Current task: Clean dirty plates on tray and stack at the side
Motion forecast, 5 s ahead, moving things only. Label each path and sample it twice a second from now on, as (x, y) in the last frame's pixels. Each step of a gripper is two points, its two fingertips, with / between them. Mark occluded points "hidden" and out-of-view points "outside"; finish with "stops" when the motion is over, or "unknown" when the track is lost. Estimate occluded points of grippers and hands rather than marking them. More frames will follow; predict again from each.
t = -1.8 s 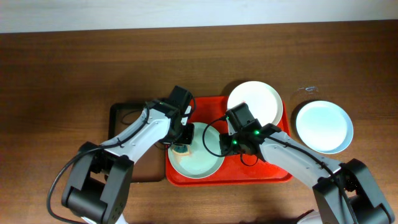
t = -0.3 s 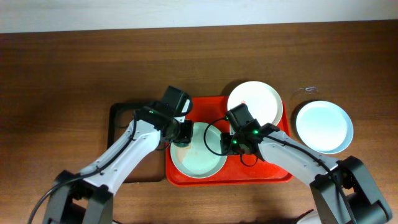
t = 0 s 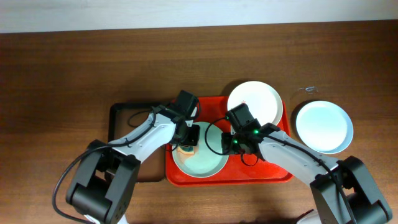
pale green plate: (200, 149) (201, 149) (201, 149) (201, 149) (201, 149) (201, 149) (201, 149) (201, 149) (201, 149) (197, 139) (190, 122)
green and yellow sponge: (187, 146) (188, 153) (187, 144) (165, 148) (143, 152) (134, 152) stops
robot's left gripper: (191, 142)/(191, 142) (191, 149)/(191, 149) (189, 139)/(189, 139) (182, 132)/(182, 132) (132, 150)/(132, 150) (120, 131)/(143, 127) (99, 130)/(128, 117) (99, 130)/(128, 117) (75, 129)/(101, 109) stops
robot's right gripper: (227, 145)/(227, 145) (227, 145)/(227, 145) (227, 145)/(227, 145) (228, 145)/(228, 145) (227, 145)/(228, 145) (226, 145)/(228, 145) (226, 145)/(229, 145) (225, 146)/(230, 146) (226, 146)/(228, 146) (227, 145)/(227, 145) (227, 136)/(227, 136)

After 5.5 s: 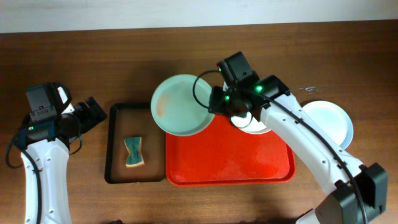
pale green plate: (183, 105) (155, 102) (143, 95) (142, 85) (141, 77) (141, 76) (166, 76) (240, 82) (297, 105) (322, 121) (326, 128)
robot's right gripper: (213, 105)/(214, 105) (187, 104)/(187, 104) (176, 102)/(176, 102) (168, 85)/(168, 85) (154, 69)/(154, 69) (154, 69)/(154, 69) (171, 77)/(171, 77) (290, 84)/(290, 84) (321, 115)/(322, 115) (356, 149)/(356, 149) (340, 143)/(348, 154)

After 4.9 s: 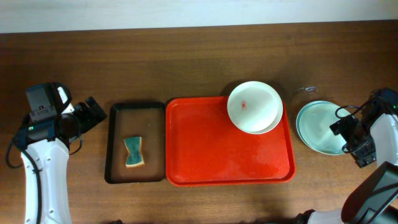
white plate: (255, 108) (255, 108) (256, 108) (257, 109) (257, 109) (240, 123) (227, 131) stops
robot's right gripper: (336, 136)/(356, 161) (320, 139)/(329, 148) (267, 107)/(286, 111) (269, 108)/(280, 110) (280, 113)/(287, 115) (270, 125)/(270, 125) (252, 133)/(255, 133) (251, 135)/(253, 135) (240, 126)/(268, 129) (250, 130)/(259, 131) (253, 132)/(253, 132)

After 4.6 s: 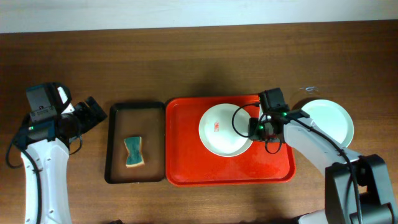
white plate: (226, 130) (225, 130) (225, 129) (225, 129) (225, 129) (225, 129) (225, 129) (225, 129) (219, 131) (217, 131) (210, 135)
green and yellow sponge: (134, 152) (134, 152) (134, 152) (134, 152) (134, 152) (134, 152) (134, 153) (134, 154) (131, 142) (136, 138) (167, 135)
robot's left gripper: (75, 129)/(101, 109) (75, 129)/(101, 109) (75, 129)/(101, 109) (130, 137)/(140, 135) (130, 150)/(138, 148) (131, 153)/(136, 151) (130, 151)/(137, 150) (132, 153)/(137, 152) (131, 140)/(131, 140) (136, 136)/(136, 136) (155, 121)/(155, 121)
robot's right gripper: (251, 133)/(258, 133) (252, 132)/(253, 132) (252, 132)/(252, 132) (252, 132)/(252, 132) (252, 132)/(252, 132) (251, 132)/(252, 132) (251, 132)/(252, 132) (251, 132)/(252, 132) (246, 134)/(246, 134) (241, 134)/(246, 136) (234, 138)/(234, 138)

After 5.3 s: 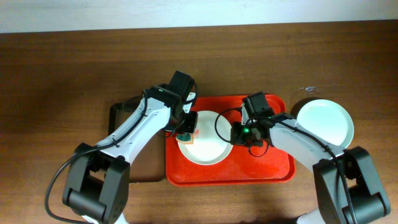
white plate: (205, 138) (201, 139) (199, 140) (200, 141) (200, 141) (200, 141) (200, 141) (200, 141) (200, 141) (200, 141) (200, 129)
green and yellow sponge: (185, 133) (186, 133) (191, 137) (197, 140) (196, 136) (194, 134) (198, 139) (175, 144) (141, 147) stops
robot's left gripper: (188, 130)/(188, 130) (189, 131)/(189, 131) (190, 134)/(190, 134) (193, 128)/(193, 128) (205, 143)/(205, 143) (186, 136)/(186, 136) (191, 129)/(191, 129) (182, 131)/(182, 131) (139, 150)/(143, 150) (100, 130)/(131, 119) (92, 132)/(123, 118)
robot's right gripper: (232, 139)/(232, 139) (226, 141)/(226, 141) (226, 141)/(226, 141) (227, 141)/(227, 141) (227, 141)/(227, 141) (227, 141)/(227, 141) (227, 141)/(227, 141) (227, 141)/(227, 141) (227, 141)/(227, 141) (222, 140)/(232, 141) (225, 141)/(225, 141)

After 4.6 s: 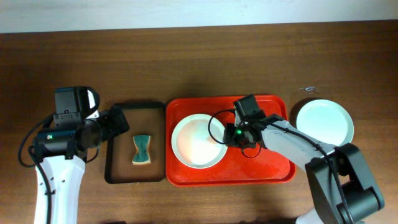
white plate: (200, 141) (200, 126) (178, 111) (145, 93) (131, 82) (151, 87) (229, 89) (320, 106) (324, 125) stops
robot's right gripper: (224, 141)/(228, 141) (222, 134)/(222, 134) (206, 102)/(206, 102) (174, 94)/(174, 94) (151, 76)/(151, 76) (151, 75)/(151, 75) (217, 76)/(217, 76) (347, 145)/(347, 145) (283, 111)/(312, 118) (283, 110)/(312, 116) (317, 147)/(363, 141)

